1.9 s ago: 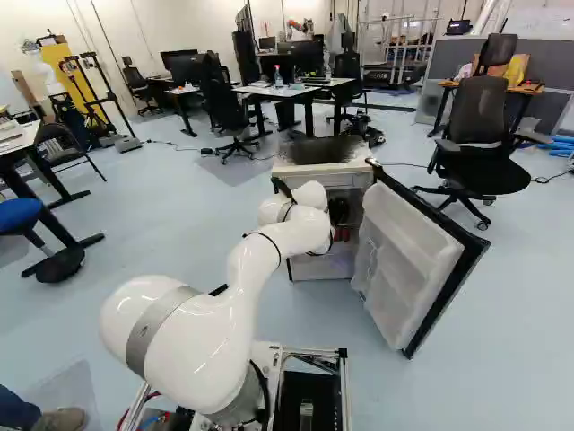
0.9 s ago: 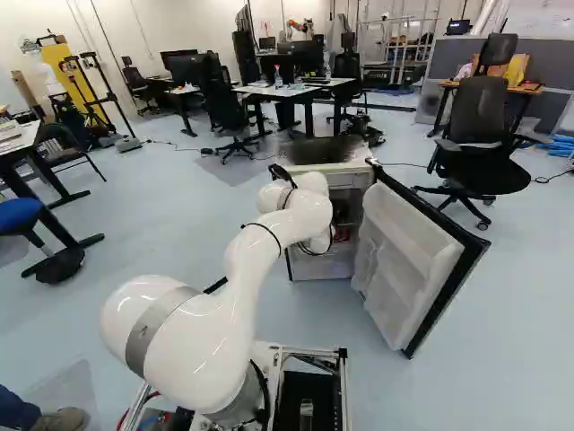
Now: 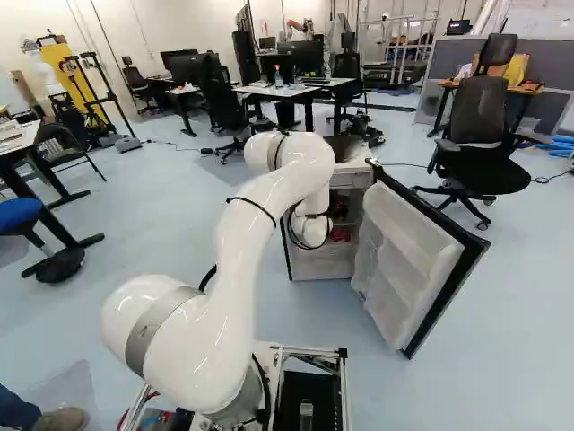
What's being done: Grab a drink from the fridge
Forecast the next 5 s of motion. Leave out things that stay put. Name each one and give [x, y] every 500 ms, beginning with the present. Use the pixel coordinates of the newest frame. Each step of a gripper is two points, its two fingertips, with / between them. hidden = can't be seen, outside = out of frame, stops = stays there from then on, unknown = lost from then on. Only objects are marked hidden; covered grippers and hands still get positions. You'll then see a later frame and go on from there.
red soda can: [337, 208] [334, 207] [330, 207] [324, 206] [316, 205] [309, 203] [307, 197] [306, 187] [307, 175] [308, 162] [308, 153]
gripper: [330, 204]/[346, 207] [327, 203]/[343, 206] [322, 203]/[338, 206] [316, 202]/[333, 207] [309, 202]/[326, 206] [302, 200]/[321, 203] [299, 194]/[318, 198] [299, 184]/[318, 188] [299, 172]/[319, 176] [300, 158]/[320, 162] [300, 148]/[318, 152]

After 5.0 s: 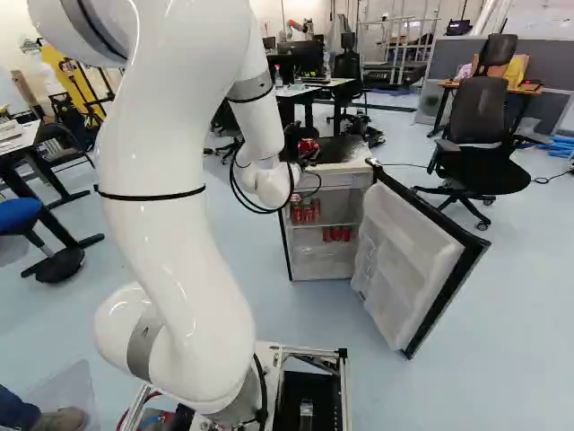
gripper: [300, 148]/[318, 152] [299, 144]/[317, 147] [299, 142]/[316, 145] [299, 144]/[316, 148] [298, 145]/[316, 149] [296, 145]/[318, 149] [289, 143]/[324, 150] [287, 145]/[326, 153] [291, 145]/[332, 154] [305, 146]/[346, 159] [321, 149]/[360, 168]

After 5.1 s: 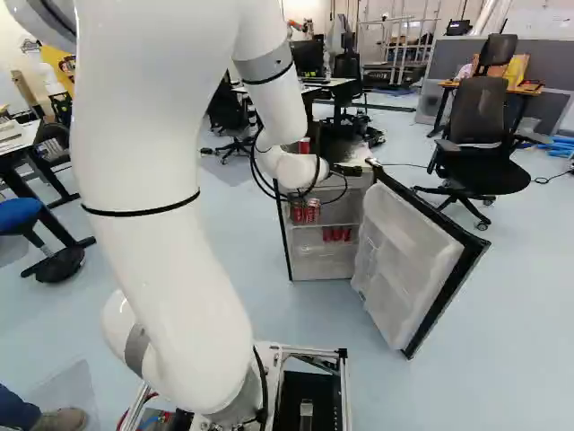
gripper: [324, 150]/[362, 170] [340, 153]/[378, 176] [357, 151]/[392, 176] [373, 150]/[405, 175] [394, 150]/[422, 177] [410, 154]/[438, 182] [422, 158]/[451, 187] [418, 165]/[453, 193] [414, 171]/[455, 199] [413, 176]/[453, 205] [414, 181]/[450, 212]

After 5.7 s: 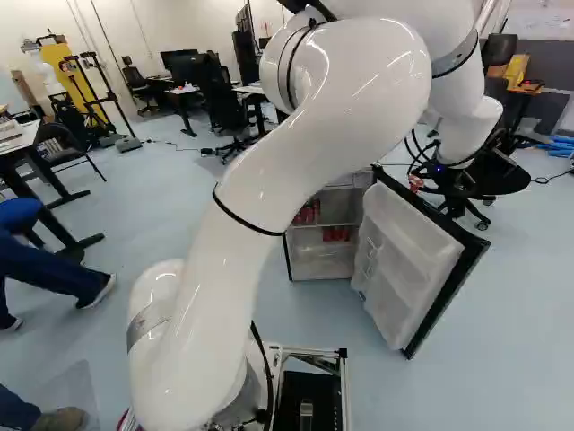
black mini fridge door with white lining: [413, 260] [404, 264] [383, 267] [357, 264] [343, 257] [335, 251] [330, 246] [329, 243] [327, 240] stops
gripper: [414, 188]/[445, 222] [409, 189]/[437, 224] [397, 196]/[423, 229] [382, 199]/[409, 233] [367, 203]/[392, 237] [354, 212]/[384, 243] [345, 225]/[385, 250] [345, 229]/[387, 240] [345, 232]/[390, 229] [336, 228]/[381, 218] [324, 219]/[364, 206]

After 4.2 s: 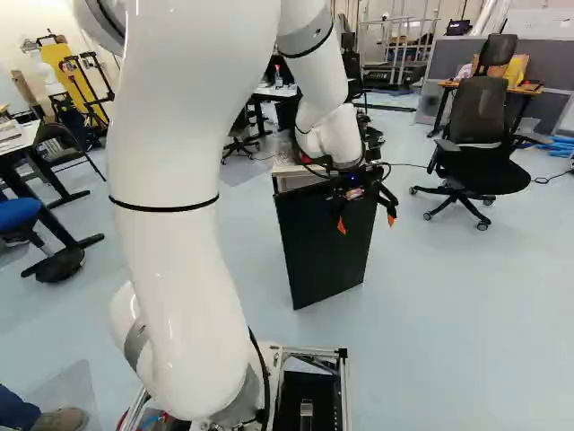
black mini fridge door with white lining: [326, 239] [326, 237] [326, 235] [326, 235] [326, 233] [326, 231] stops
gripper: [344, 233]/[391, 225] [331, 224]/[374, 213] [319, 215]/[357, 202] [316, 209]/[353, 196] [315, 205]/[350, 191] [315, 202]/[350, 187] [314, 200]/[349, 186] [314, 198]/[348, 184] [313, 197]/[347, 182] [310, 198]/[344, 183] [307, 199]/[341, 184]

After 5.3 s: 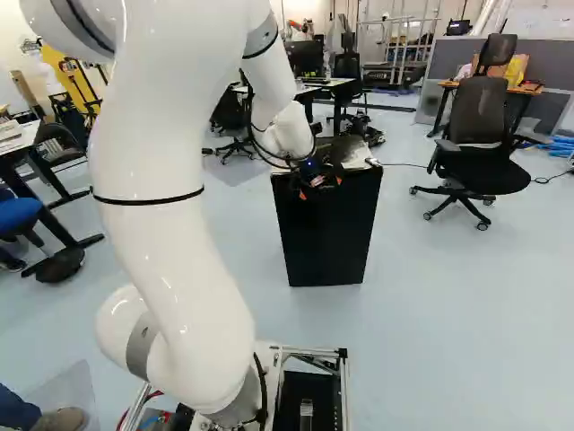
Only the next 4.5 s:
gripper: [305, 199]/[340, 184] [292, 193]/[328, 177] [279, 178]/[318, 163] [274, 162]/[314, 151] [274, 151]/[316, 144] [276, 147]/[318, 143] [283, 147]/[323, 145] [290, 147]/[327, 147] [297, 148]/[318, 148] [297, 144]/[315, 144]

